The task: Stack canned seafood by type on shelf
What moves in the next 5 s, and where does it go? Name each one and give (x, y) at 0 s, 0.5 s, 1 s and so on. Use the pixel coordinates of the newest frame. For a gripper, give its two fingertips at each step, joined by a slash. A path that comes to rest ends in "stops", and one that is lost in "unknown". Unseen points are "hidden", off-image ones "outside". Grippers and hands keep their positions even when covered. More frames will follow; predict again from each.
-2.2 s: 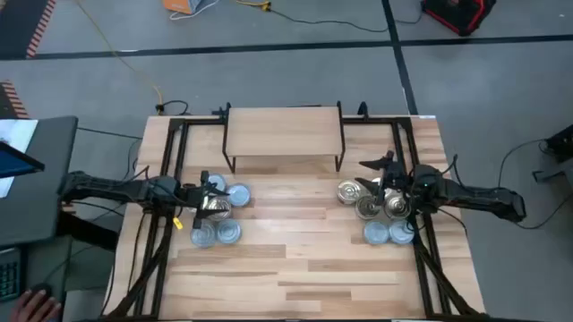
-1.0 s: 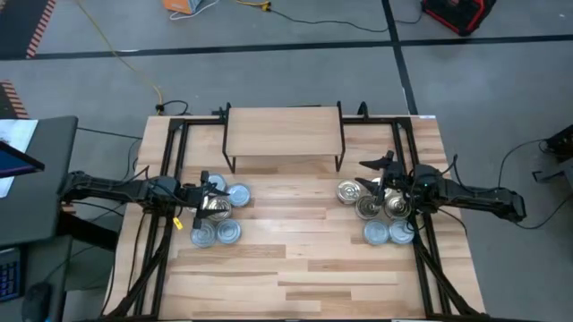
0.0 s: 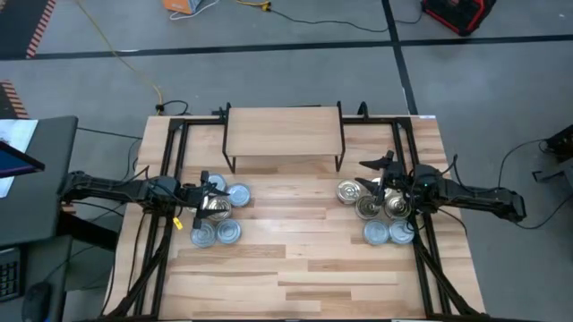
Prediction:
silver-lidded seafood can: (348, 191) (348, 191) (348, 191) (348, 191) (348, 191) (348, 191) (348, 191) (348, 191) (348, 190) (344, 196) (340, 203)
robot's left gripper: (230, 198)/(228, 211) (230, 198)/(228, 211) (230, 198)/(228, 211) (228, 190)/(226, 204) (219, 175)/(218, 189) (216, 158)/(219, 170) (237, 193)/(235, 206) (249, 199)/(249, 213) (254, 206)/(253, 220) stops
robot's right gripper: (355, 178)/(359, 163) (355, 178)/(359, 163) (355, 178)/(359, 163) (355, 177)/(359, 163) (357, 175)/(359, 164) (351, 189)/(355, 176) (342, 199)/(348, 184) (342, 205)/(348, 189) (345, 204)/(347, 194) (340, 209)/(340, 206) (339, 219)/(339, 217)

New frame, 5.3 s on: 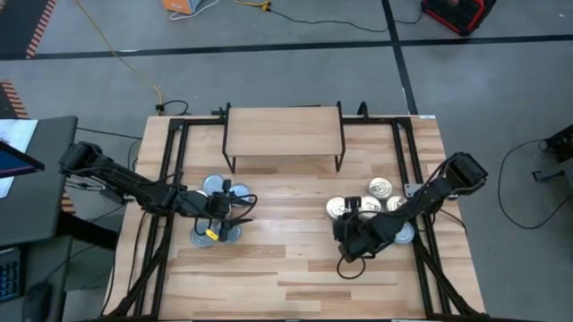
silver-lidded seafood can: (338, 207) (338, 212) (337, 213) (337, 212) (345, 198) (341, 192) stops
robot's right gripper: (340, 221)/(340, 218) (336, 219)/(337, 213) (344, 208)/(348, 197) (344, 202)/(346, 198) (357, 193)/(357, 193) (360, 185)/(364, 180) (335, 196)/(346, 183) (335, 196)/(348, 181) (335, 200)/(350, 183) (331, 201)/(346, 185) (335, 198)/(342, 190)

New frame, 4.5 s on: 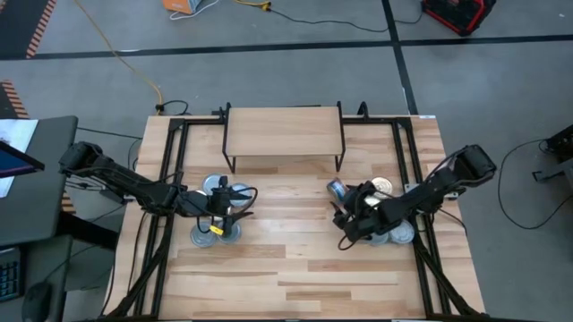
silver-lidded seafood can: (338, 190) (338, 192) (311, 184) (313, 167) (315, 149) (316, 139) stops
robot's right gripper: (331, 201)/(346, 185) (335, 198)/(342, 190) (312, 187)/(315, 176) (316, 145)/(317, 135) (316, 145)/(320, 127) (323, 174)/(328, 151) (355, 200)/(362, 181) (362, 202)/(368, 187) (353, 209)/(358, 194) (338, 211)/(342, 195) (353, 212)/(365, 200)

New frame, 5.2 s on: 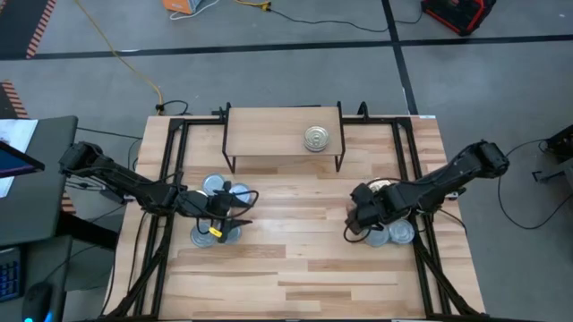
silver-lidded seafood can: (358, 208) (356, 211) (341, 204) (321, 179) (320, 142) (316, 129) stops
robot's left gripper: (253, 208)/(253, 222) (253, 212)/(252, 226) (253, 212)/(252, 225) (255, 206)/(254, 220) (259, 191)/(260, 206) stops
robot's right gripper: (355, 215)/(368, 204) (352, 223)/(364, 212) (350, 218)/(357, 210) (323, 186)/(329, 178) (323, 145)/(328, 140) (315, 134)/(322, 130) (311, 132)/(317, 128) (316, 129)/(322, 126) (317, 128)/(323, 126) (316, 131)/(321, 129) (313, 137)/(316, 136)

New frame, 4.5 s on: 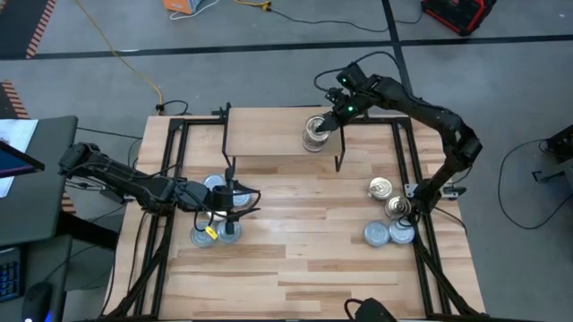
silver-lidded seafood can: (314, 140) (316, 136) (318, 131) (320, 126) (320, 128) (322, 129) (323, 129) (323, 129) (319, 136) stops
robot's right gripper: (316, 131)/(321, 129) (313, 137)/(316, 136) (314, 134)/(319, 131) (314, 133)/(319, 131) (315, 118)/(319, 117) (315, 117)/(321, 117) (318, 119)/(328, 119) (320, 120)/(332, 117) (318, 128)/(330, 123) (324, 114)/(337, 107) (364, 150)/(378, 139)

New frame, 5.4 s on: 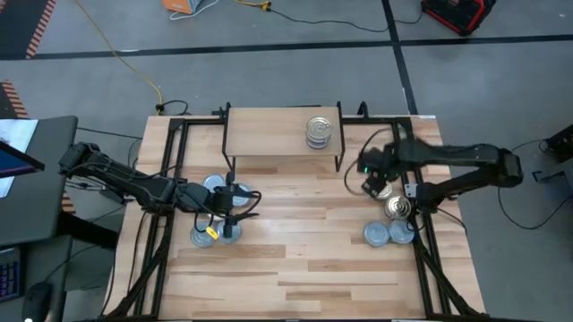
silver-lidded seafood can: (380, 188) hidden hidden (377, 189) (372, 196) hidden (368, 199) (367, 199) (360, 201) (333, 180) (317, 143)
robot's right gripper: (375, 184)/(388, 171) (379, 190)/(391, 176) (375, 193)/(386, 179) (362, 211)/(372, 197) (355, 219)/(365, 206) (364, 203)/(377, 190) (371, 200)/(383, 189) (369, 206)/(380, 195) (359, 207)/(365, 199) (334, 183)/(338, 174) (319, 139)/(323, 133)

